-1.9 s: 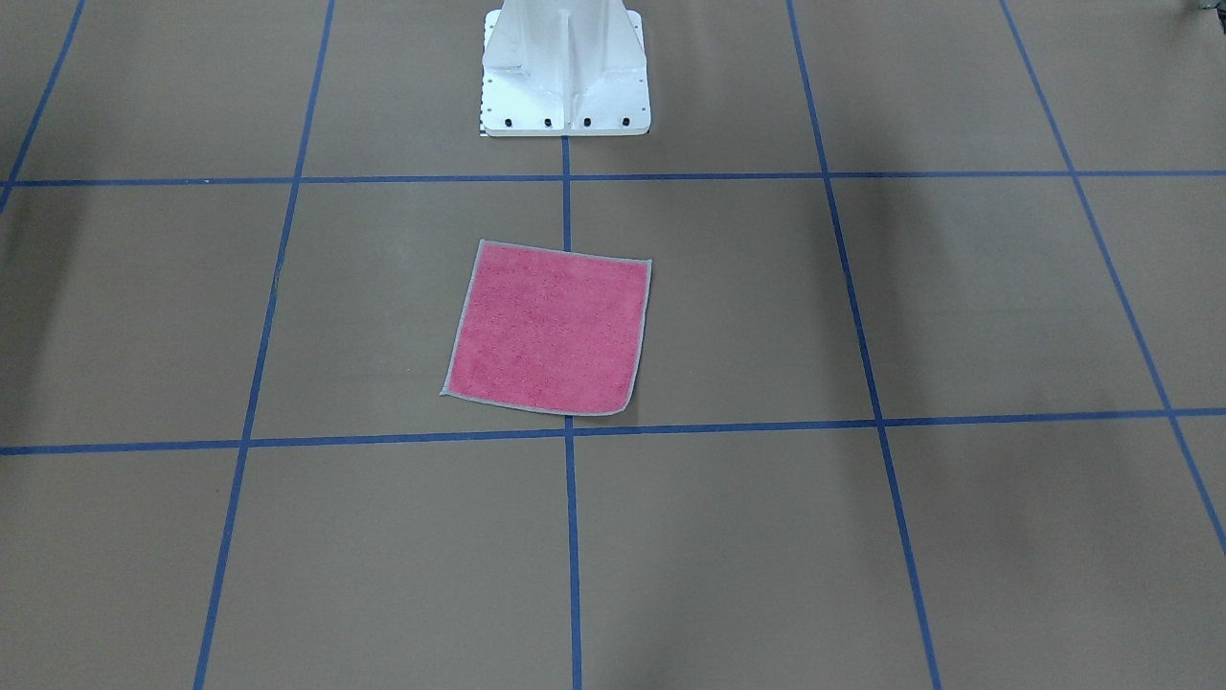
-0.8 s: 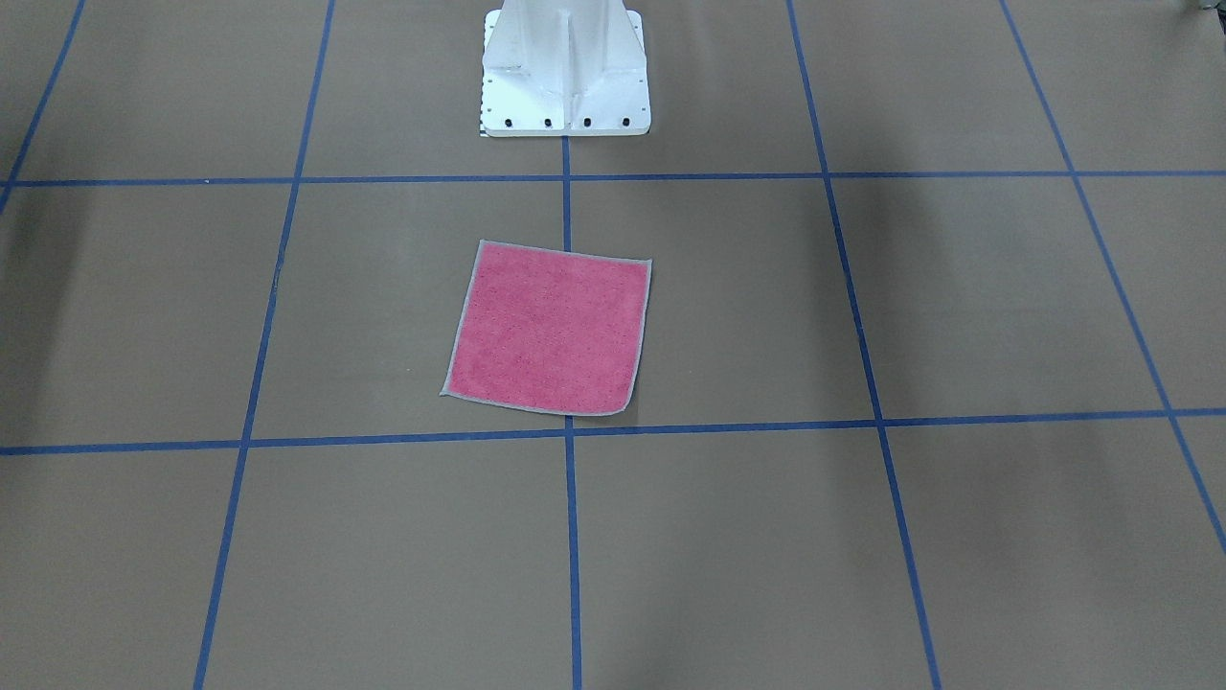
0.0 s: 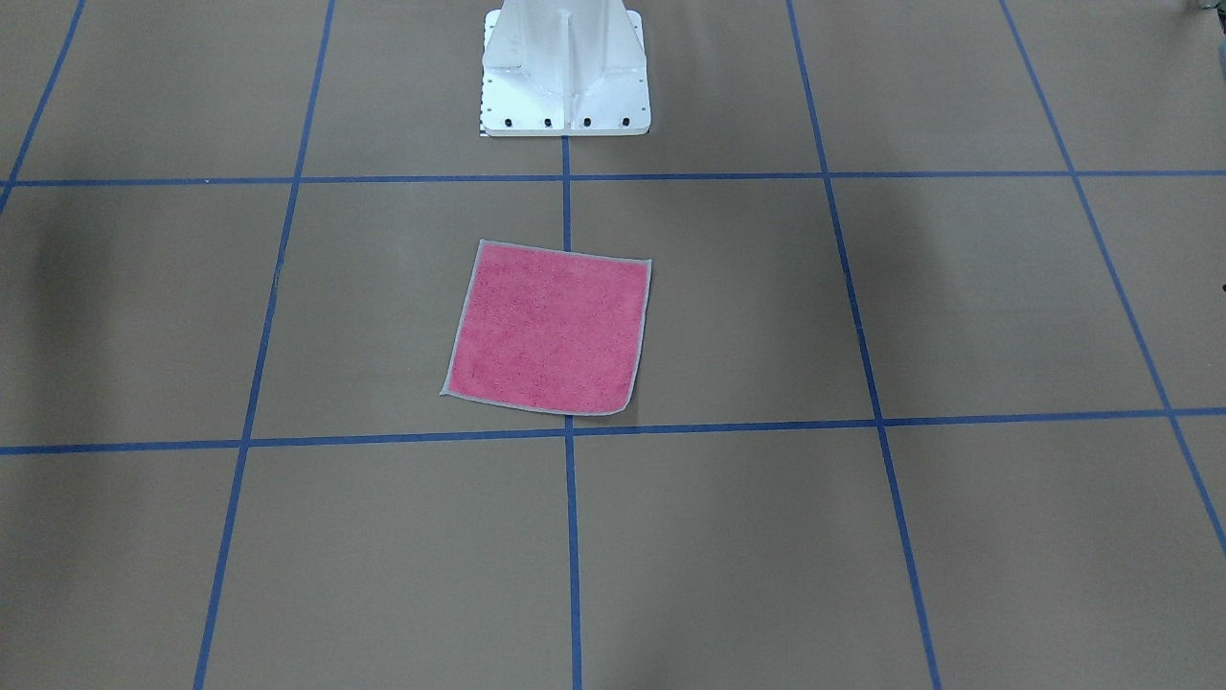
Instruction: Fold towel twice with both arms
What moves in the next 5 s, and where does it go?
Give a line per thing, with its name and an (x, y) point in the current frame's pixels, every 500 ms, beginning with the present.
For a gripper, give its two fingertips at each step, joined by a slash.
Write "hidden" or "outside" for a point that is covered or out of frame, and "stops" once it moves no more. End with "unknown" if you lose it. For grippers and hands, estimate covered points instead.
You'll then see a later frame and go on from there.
robot's left gripper: outside (1123, 309)/(1066, 316) (882, 310)/(832, 323) (753, 287)/(706, 303) (693, 263)/(645, 276) (663, 249)/(615, 260) (659, 258)/(613, 270) (654, 263)/(614, 274) stops
robot's right gripper: outside outside (32, 319)/outside (192, 330)/(132, 320) (278, 313)/(221, 305) (312, 299)/(256, 294) stops

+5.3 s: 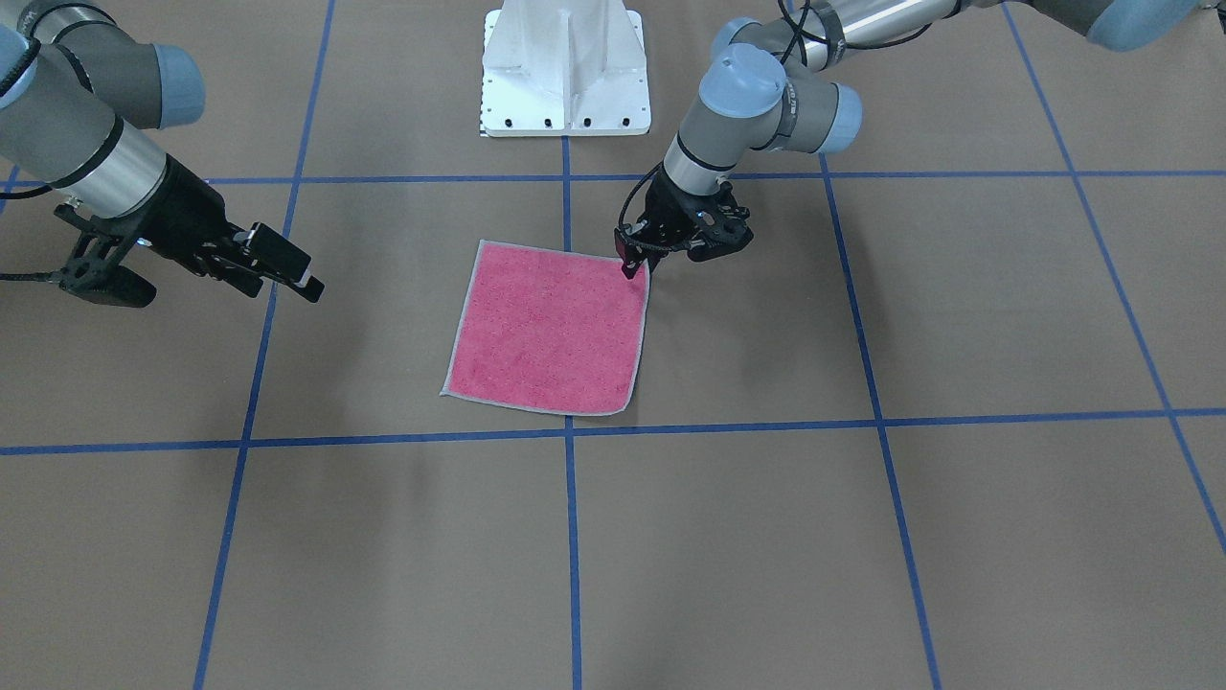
robot's right gripper: (319, 296)/(263, 293) (335, 289)/(278, 287) (402, 261)/(345, 265) (481, 248)/(427, 245) (508, 249)/(454, 245) (510, 254)/(458, 249) (515, 260)/(465, 254) (510, 260)/(468, 254) stops

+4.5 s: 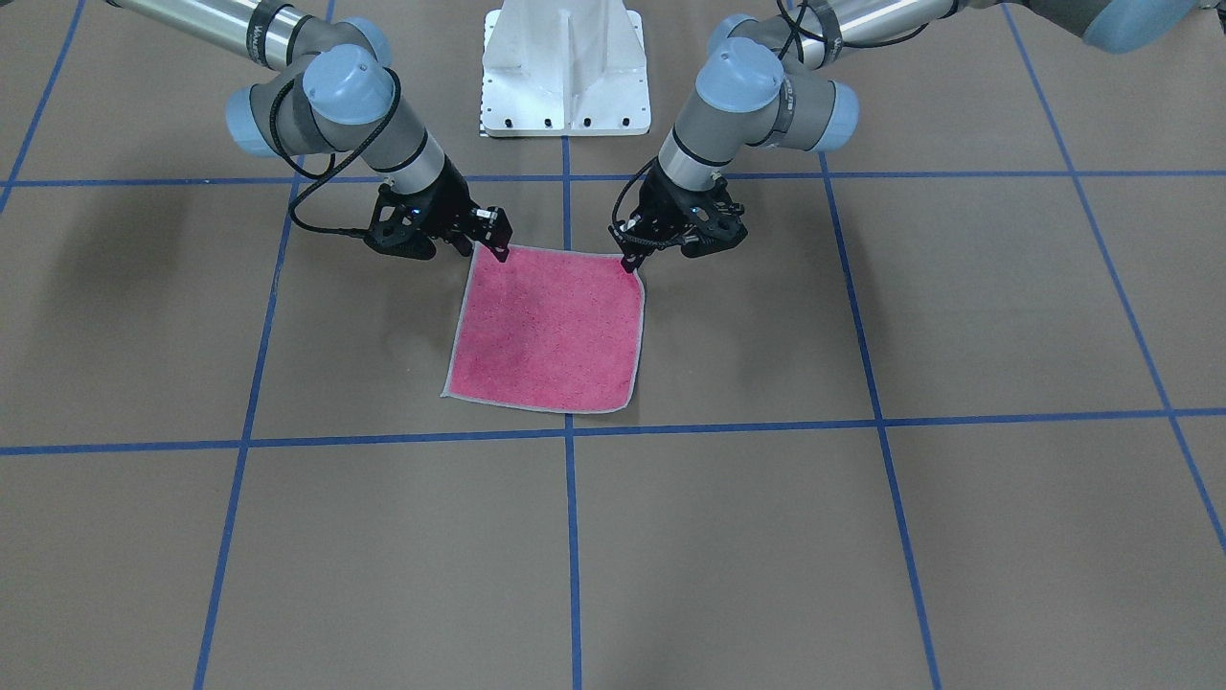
pink and grey towel: (550, 328) (548, 328) (546, 327) (543, 326) (540, 324) (537, 326) (537, 333) (537, 344) (538, 354) stops
robot's left gripper: (626, 269)/(626, 269) (626, 269)/(626, 269) (626, 269)/(626, 269) (620, 262)/(619, 262) (610, 254)/(609, 254) (599, 257)/(599, 257) (605, 283)/(604, 283) (618, 313)/(618, 313) (618, 329)/(617, 329) (625, 342)/(624, 343) (624, 349)/(623, 350)
robot's right gripper: (505, 258)/(471, 254) (501, 258)/(477, 255) (488, 256)/(487, 256) (482, 253)/(481, 253) (488, 251)/(487, 251) (483, 263)/(482, 263) (481, 273)/(480, 273) (475, 288)/(474, 288) (469, 322)/(468, 321) (459, 337)/(458, 337) (471, 337)/(470, 336)

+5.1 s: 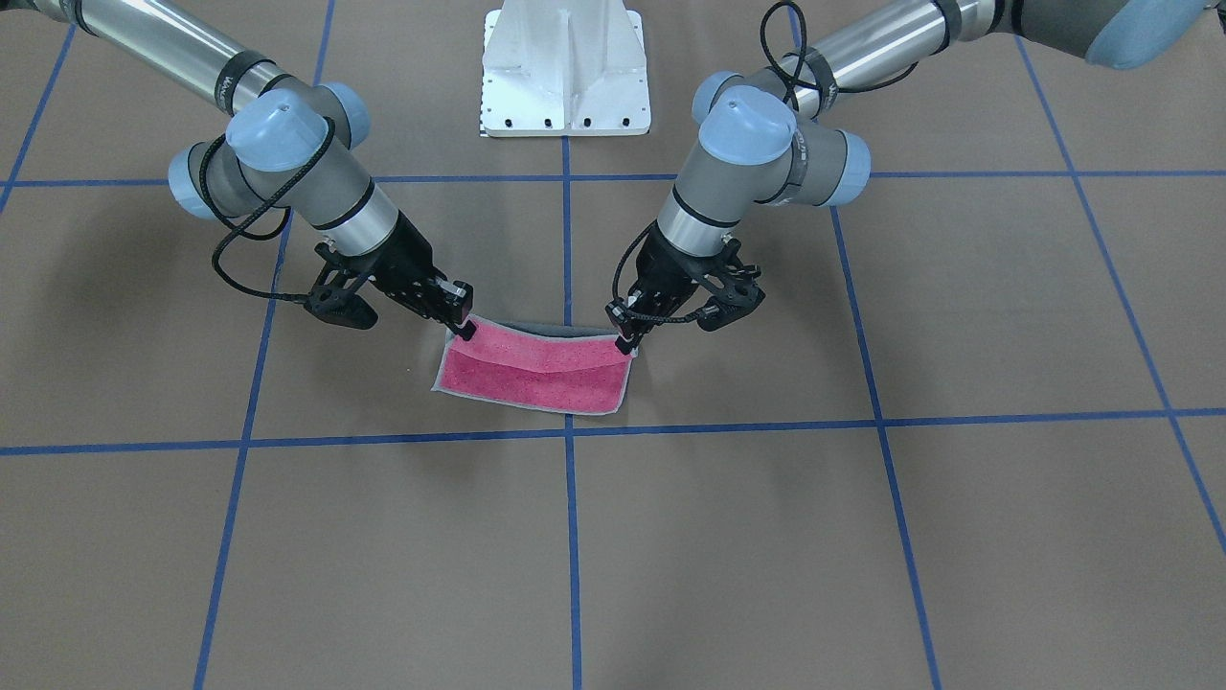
robot's left gripper: (622, 351)/(621, 351) (615, 361)/(614, 362) (621, 372)/(620, 372) (623, 375)/(622, 375) (623, 376)/(623, 377) (631, 369)/(607, 379) (652, 367)/(604, 389) (667, 374)/(619, 398) (691, 382)/(645, 410) (699, 384)/(653, 412) (700, 384)/(654, 413)
robot's right gripper: (471, 337)/(470, 337) (467, 340)/(466, 340) (464, 343)/(464, 343) (461, 346)/(461, 346) (459, 348)/(459, 347) (469, 354)/(439, 347) (473, 350)/(424, 339) (480, 337)/(431, 328) (498, 324)/(452, 310) (515, 315)/(471, 298) (517, 332)/(472, 313)

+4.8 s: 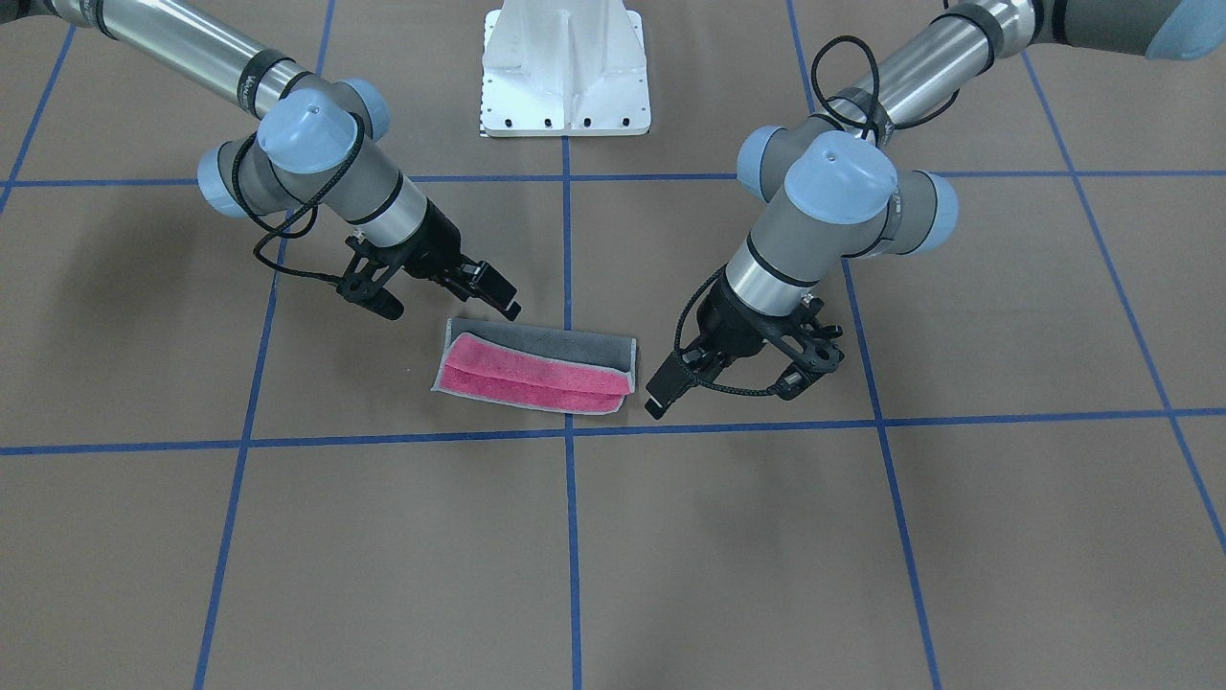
robot's left gripper: (700, 384)/(654, 412) (700, 384)/(655, 413) (701, 385)/(655, 413) (705, 384)/(660, 413) (706, 384)/(662, 413) (706, 384)/(661, 412) (693, 374)/(649, 403) (657, 347)/(613, 374) (642, 329)/(598, 353) (637, 327)/(596, 348) (627, 333)/(600, 347)
robot's right gripper: (516, 323)/(472, 305) (514, 341)/(469, 321) (512, 348)/(468, 328) (519, 368)/(474, 346) (511, 400)/(466, 375) (496, 432)/(451, 404) (468, 450)/(420, 422) (452, 457)/(402, 430) (443, 461)/(393, 433) stops

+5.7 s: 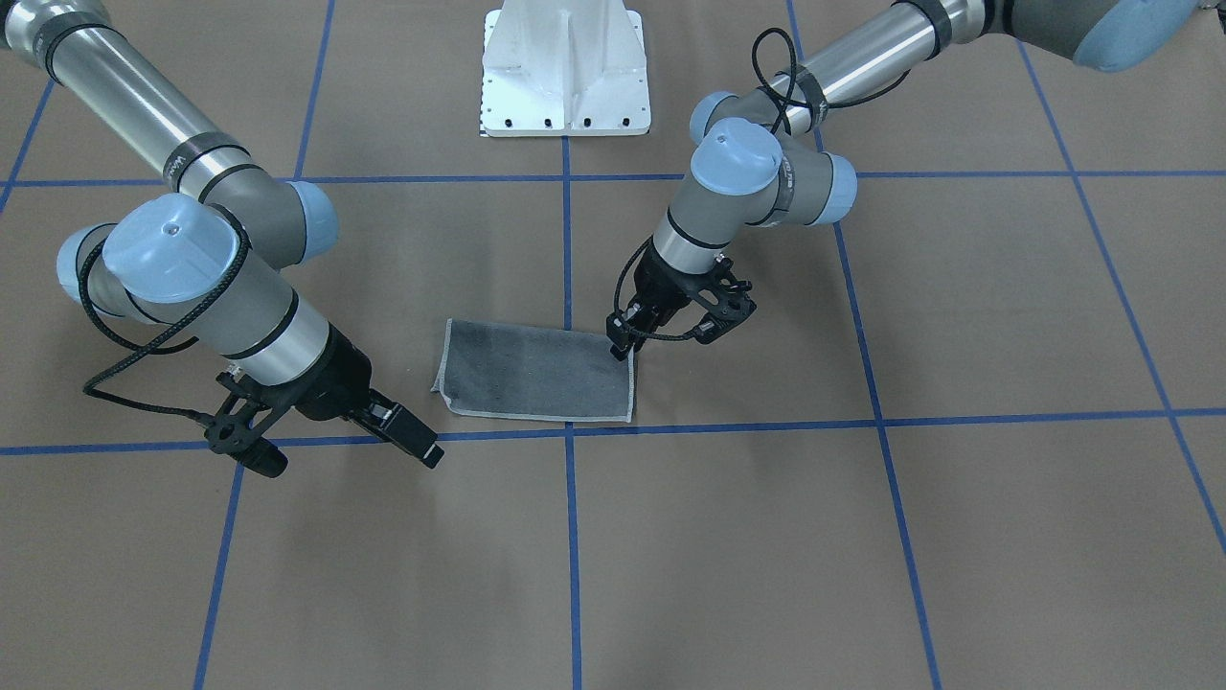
pink and grey towel: (538, 372) (547, 378) (555, 384) (561, 395) (558, 419) (555, 443) (556, 463) stops
robot's left gripper: (631, 347)/(614, 357) (626, 357)/(625, 358) (636, 373)/(636, 374) (631, 414)/(631, 414) (607, 463)/(606, 464) (588, 503)/(588, 503) (577, 525)/(574, 526) (643, 541)/(589, 568) (712, 529)/(649, 571) (769, 493)/(713, 527) (781, 490)/(726, 523)
robot's right gripper: (437, 461)/(387, 434) (430, 460)/(380, 434) (425, 458)/(376, 433) (419, 454)/(372, 430) (420, 447)/(373, 425) (419, 435)/(371, 415) (414, 428)/(367, 409) (421, 418)/(374, 400) (477, 394)/(427, 377) (560, 370)/(503, 357) (570, 374)/(520, 350)

